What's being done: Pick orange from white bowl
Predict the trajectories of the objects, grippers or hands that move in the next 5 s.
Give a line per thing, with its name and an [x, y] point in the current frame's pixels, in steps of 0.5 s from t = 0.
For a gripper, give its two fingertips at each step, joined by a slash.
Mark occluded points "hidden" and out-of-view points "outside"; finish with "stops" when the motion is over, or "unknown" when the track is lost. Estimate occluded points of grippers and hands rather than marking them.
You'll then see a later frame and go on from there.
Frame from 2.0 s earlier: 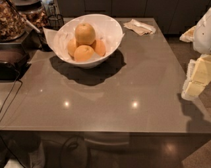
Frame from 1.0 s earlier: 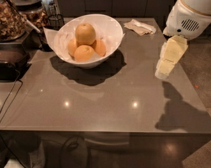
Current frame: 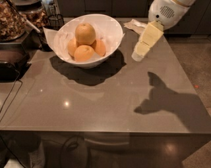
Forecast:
white gripper with yellow fingers: [136, 59]/[149, 24] [127, 55]/[141, 22] [119, 52]/[134, 21] [106, 47]/[120, 19] [97, 44]/[110, 18] [91, 40]/[102, 17] [86, 37]/[96, 17] [84, 35]/[92, 18] [84, 35]/[91, 20] [83, 37]/[89, 22] [81, 39]/[87, 24]

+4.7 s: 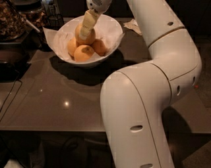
orange: [85, 34] [85, 34] [85, 34] [85, 34] [85, 34] [85, 34] [85, 34] [84, 32] [81, 28] [77, 21] [76, 18]
white gripper with yellow fingers: [82, 38]/[88, 23] [81, 40]/[87, 25] [79, 42]/[85, 27] [79, 42]/[86, 28] [80, 41]/[86, 30] [80, 42]/[85, 31] [80, 42]/[85, 31] [79, 40]/[84, 29] [76, 35]/[81, 25] [72, 29]/[77, 19] [71, 27]/[76, 16]

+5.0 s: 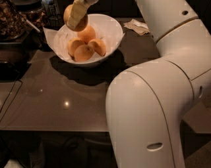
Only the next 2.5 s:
orange: [76, 18] [82, 13] [81, 14] [81, 18] [84, 26] [86, 31]
white gripper with yellow fingers: [71, 27]/[76, 16] [74, 21]/[80, 12] [73, 22]/[80, 12] [72, 27]/[78, 16] [74, 34]/[80, 22] [76, 39]/[81, 26]

